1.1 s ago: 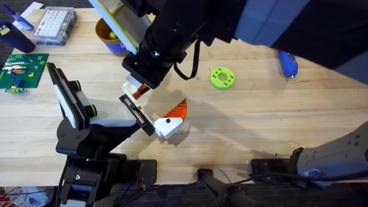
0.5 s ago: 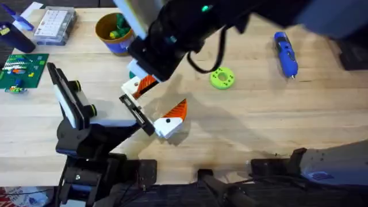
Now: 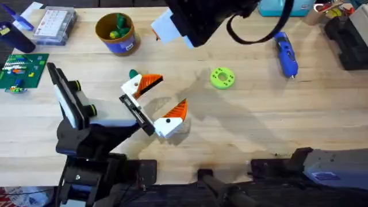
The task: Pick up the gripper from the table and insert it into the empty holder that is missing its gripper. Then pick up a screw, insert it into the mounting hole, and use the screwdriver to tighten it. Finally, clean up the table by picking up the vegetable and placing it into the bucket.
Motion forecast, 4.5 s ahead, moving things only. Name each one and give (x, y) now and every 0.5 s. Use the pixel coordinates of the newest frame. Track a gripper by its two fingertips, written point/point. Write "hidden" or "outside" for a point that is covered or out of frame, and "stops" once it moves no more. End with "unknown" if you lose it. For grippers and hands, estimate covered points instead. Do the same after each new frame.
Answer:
robot's right gripper: (159, 32)/(159, 32) (154, 40)/(154, 40) (141, 63)/(141, 63) (137, 71)/(137, 71) (135, 76)/(135, 76) (136, 78)/(136, 78) (136, 83)/(136, 83) (135, 84)/(135, 84) (134, 86)/(136, 83) (129, 93)/(142, 74)

